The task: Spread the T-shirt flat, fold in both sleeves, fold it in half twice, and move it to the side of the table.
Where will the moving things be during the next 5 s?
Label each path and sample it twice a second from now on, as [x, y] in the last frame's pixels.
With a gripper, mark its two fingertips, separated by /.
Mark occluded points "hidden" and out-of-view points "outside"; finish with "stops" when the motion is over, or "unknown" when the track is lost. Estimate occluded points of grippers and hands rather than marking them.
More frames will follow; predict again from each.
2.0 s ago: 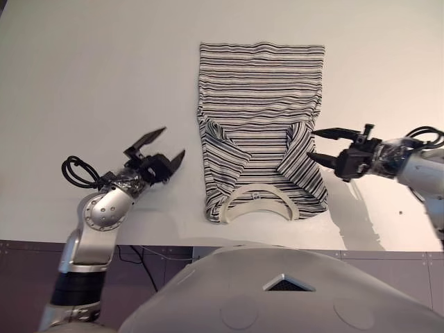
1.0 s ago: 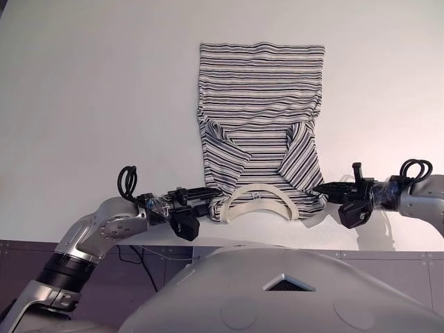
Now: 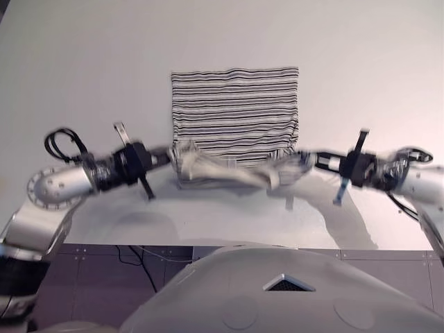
striped T-shirt: [235, 128] [234, 117] [233, 105] [232, 98] [230, 97] [227, 104] [232, 123] [221, 117] [257, 133] [238, 158] [238, 148]
left gripper: [175, 148]/[175, 156] [171, 111]/[174, 116] [167, 73]/[174, 75] [151, 60]/[162, 60] [158, 60]/[168, 61] [189, 94]/[195, 99] [192, 117]/[198, 125] [182, 74]/[192, 83] [92, 81]/[105, 81] [119, 102]/[131, 103] [151, 84]/[162, 86]
right gripper: [301, 155]/[301, 162] [300, 117]/[298, 122] [299, 78]/[295, 83] [302, 44]/[292, 54] [278, 28]/[265, 43] [275, 56]/[268, 66] [272, 64]/[266, 79] [274, 52]/[265, 74] [320, 130]/[316, 146] [254, 166]/[250, 186] [251, 126]/[242, 142]

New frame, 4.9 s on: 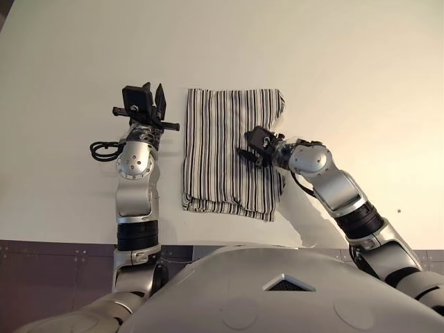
striped T-shirt: [233, 153] [256, 129] [256, 130] [256, 130] [255, 131] [251, 140] [249, 127] [248, 115] [253, 102] [262, 87] [305, 72]
left gripper: [148, 82]/[160, 83] [159, 92]/[170, 98] [184, 122]/[190, 131] [210, 152]/[210, 164] [219, 168]/[217, 175] [204, 170]/[203, 176] [206, 112]/[207, 119] [189, 79]/[195, 85] [217, 100]/[224, 109] [203, 113]/[211, 121] [199, 105]/[208, 111]
right gripper: [244, 134]/[236, 149] [280, 95]/[268, 112] [284, 127]/[280, 142] [288, 160]/[291, 173] [287, 180]/[292, 186] [294, 172]/[296, 178] [294, 114]/[292, 119] [295, 48]/[282, 60] [281, 65]/[270, 79] [307, 41]/[293, 45] [314, 54]/[301, 55]

